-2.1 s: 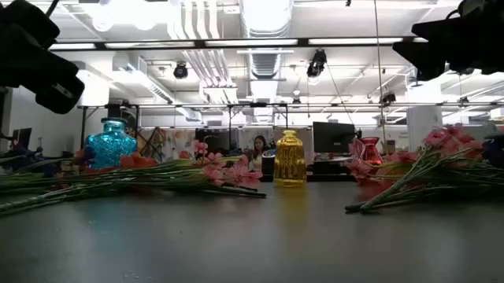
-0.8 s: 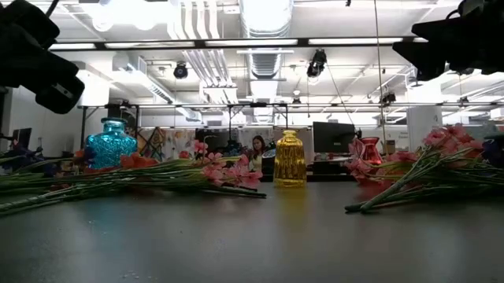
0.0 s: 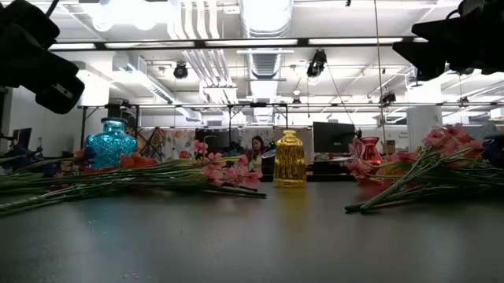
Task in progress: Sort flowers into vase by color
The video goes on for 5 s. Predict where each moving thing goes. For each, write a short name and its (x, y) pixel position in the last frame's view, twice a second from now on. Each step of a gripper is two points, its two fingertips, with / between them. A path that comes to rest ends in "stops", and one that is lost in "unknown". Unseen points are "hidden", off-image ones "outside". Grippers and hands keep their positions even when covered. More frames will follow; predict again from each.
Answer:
left gripper: (77, 69)/(58, 33) (77, 69)/(58, 33) (94, 53)/(86, 43) (106, 18)/(100, 13) (100, 2)/(95, 1) outside outside outside (184, 39)/(180, 36) (184, 42)/(183, 39) (186, 47)/(187, 43)
right gripper: (392, 46)/(412, 28) (392, 46)/(412, 28) (392, 46)/(412, 28) (392, 45)/(412, 27) (392, 49)/(412, 15) (381, 68)/(393, 34) (368, 91)/(369, 61) (368, 97)/(359, 64) (440, 103)/(416, 73) (456, 111)/(434, 83) (447, 150)/(427, 132)

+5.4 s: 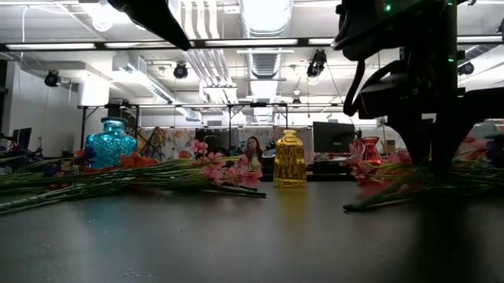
pink blossom bunch: (427, 167) (406, 135) (346, 119) (350, 127) (353, 175) (366, 182) (366, 182) (362, 186) (343, 179) (324, 142) (330, 83)
orange flower bunch: (440, 182) (416, 176) (416, 175) (416, 175) (416, 175) (416, 175) (416, 175) (416, 175) (419, 175) (423, 175) (423, 175)
left gripper: (187, 50)/(191, 46) (189, 49)/(193, 45) (190, 49)/(194, 45) (193, 46)/(196, 42) (197, 44)/(200, 39) (199, 40)/(203, 36) (204, 26)/(208, 22) stops
right gripper: (439, 181)/(421, 171) (391, 141)/(386, 141) (361, 115)/(355, 114) (362, 116)/(354, 118) (358, 134)/(335, 121) (320, 102)/(314, 97) (343, 149)/(324, 153) (342, 175)/(318, 186) (333, 177)/(315, 185) (332, 149)/(321, 150) (328, 82)/(321, 82)

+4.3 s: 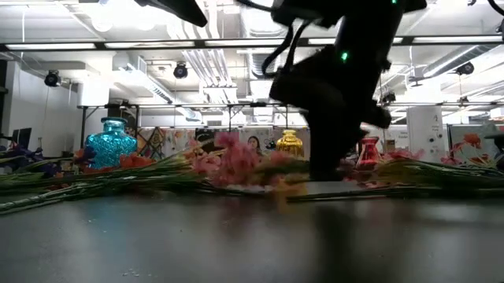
pink blossom bunch: (319, 166) (331, 107) (329, 47) (313, 31) (342, 34) (356, 48) (360, 66) (362, 80) (362, 91) (357, 101) (356, 103)
right gripper: (331, 178)/(317, 179) (334, 105)/(327, 106) (319, 46)/(313, 45) (310, 25)/(307, 20) (338, 23)/(335, 18) (353, 35)/(351, 30) (358, 52)/(355, 47) (363, 64)/(356, 60) (369, 76)/(355, 74) (374, 87)/(351, 86) (376, 86)/(354, 85)

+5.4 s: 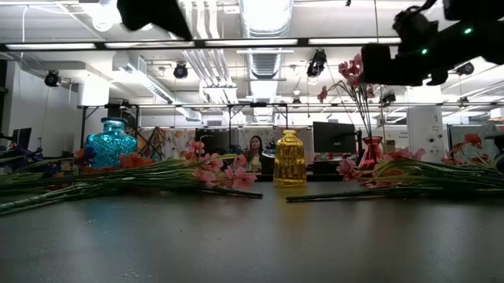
orange flower bunch: (96, 180) (96, 180) (96, 180) (96, 180) (96, 181) (100, 178) (102, 139) (89, 79) (45, 127) (29, 156) hidden
pink lily bunch: (150, 173) (150, 173) (150, 173) (150, 173) (151, 174) (163, 174) (174, 151) (169, 120) (153, 149) (154, 164) (164, 168)
dark blue flower bunch: (148, 178) (148, 178) (148, 178) (148, 178) (148, 178) (151, 178) (157, 179) (150, 181) (131, 182) (121, 179) (119, 178)
left gripper: (189, 41)/(192, 38) (141, 83)/(152, 82) (92, 125)/(111, 126) (59, 166)/(85, 170) (55, 193)/(79, 200) (38, 189)/(52, 195) (8, 178)/(19, 180) outside outside outside outside
right gripper: (381, 77)/(359, 78) (373, 72)/(358, 67) (365, 66)/(356, 55) (361, 64)/(357, 50) (362, 64)/(359, 53) (362, 64)/(359, 53) (362, 64)/(359, 53) (362, 64)/(359, 52) (362, 64)/(359, 51) stops

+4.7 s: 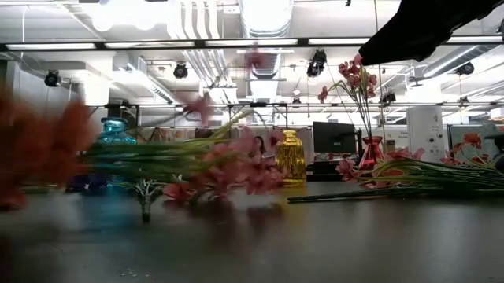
orange flower bunch: (35, 149) hidden hidden hidden hidden (285, 16) (289, 16) (292, 25) (293, 42) (290, 61) (289, 71)
pink lily bunch: (161, 161) (166, 173) (169, 182) stops
left gripper: outside outside outside outside outside (288, 4)/(289, 1) (280, 17)/(286, 5) (249, 32)/(258, 20) (212, 45)/(222, 37) stops
right gripper: (362, 64)/(359, 51) (360, 59)/(357, 46) (354, 52)/(351, 40) (334, 33)/(332, 25) (314, 15)/(313, 11) (298, 0)/(298, 0) (302, 0)/(298, 0) (299, 20)/(294, 18) (294, 49)/(289, 46) (290, 66)/(286, 63) (289, 79)/(283, 76)

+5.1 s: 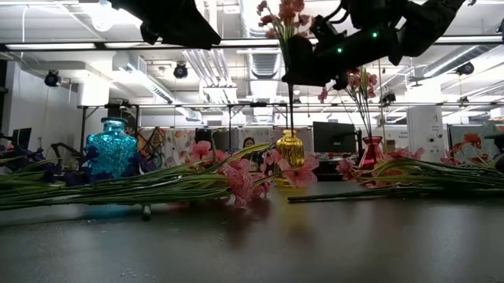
orange flower bunch: (288, 72) (270, 85) (267, 89) stops
dark blue flower bunch: (28, 170) (28, 170) (28, 170) (28, 170) (28, 170) (28, 170) (28, 170) (29, 172) (59, 140) (108, 85) (158, 30)
left gripper: (211, 49)/(221, 40) (211, 49)/(221, 40) (213, 50)/(222, 37) (90, 75)/(117, 75) outside (0, 157)/(0, 153) (0, 172)/(0, 173) (0, 186)/(0, 189) outside outside outside
right gripper: (289, 81)/(283, 79) (296, 96)/(283, 92) (313, 97)/(299, 92) (318, 91)/(310, 82) (322, 86)/(318, 73) (354, 83)/(354, 67) (373, 88)/(376, 72) (373, 99)/(375, 86) (374, 104)/(375, 92) stops

